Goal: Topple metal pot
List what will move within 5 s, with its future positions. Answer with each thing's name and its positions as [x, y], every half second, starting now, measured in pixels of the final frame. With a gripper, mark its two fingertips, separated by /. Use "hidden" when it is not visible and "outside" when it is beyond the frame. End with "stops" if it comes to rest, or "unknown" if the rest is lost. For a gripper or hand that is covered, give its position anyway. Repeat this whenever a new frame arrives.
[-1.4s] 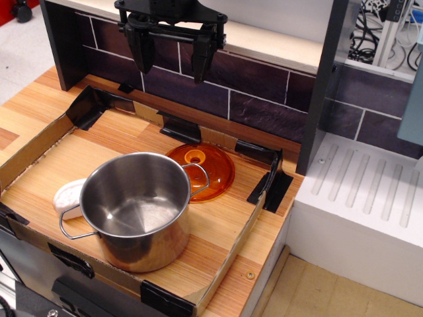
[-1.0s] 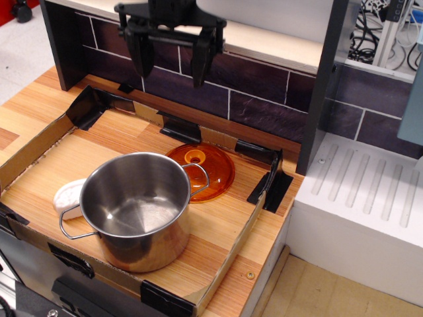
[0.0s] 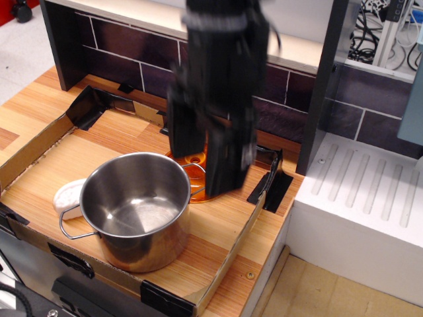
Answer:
stainless steel pot: [137, 211] [137, 211] [137, 211] [137, 211] [137, 211] [134, 217] [156, 218] [172, 216] [169, 214] [169, 219] [171, 221]
black robot gripper: [180, 157]/[214, 195] [162, 195]/[184, 244] [133, 215]/[146, 271] [129, 226]/[143, 281] [138, 241]/[147, 267] [140, 256]/[144, 266] [157, 221]/[159, 228] [174, 185]/[176, 191] [169, 174]/[172, 179] [164, 173]/[166, 177] [166, 175]/[169, 180]

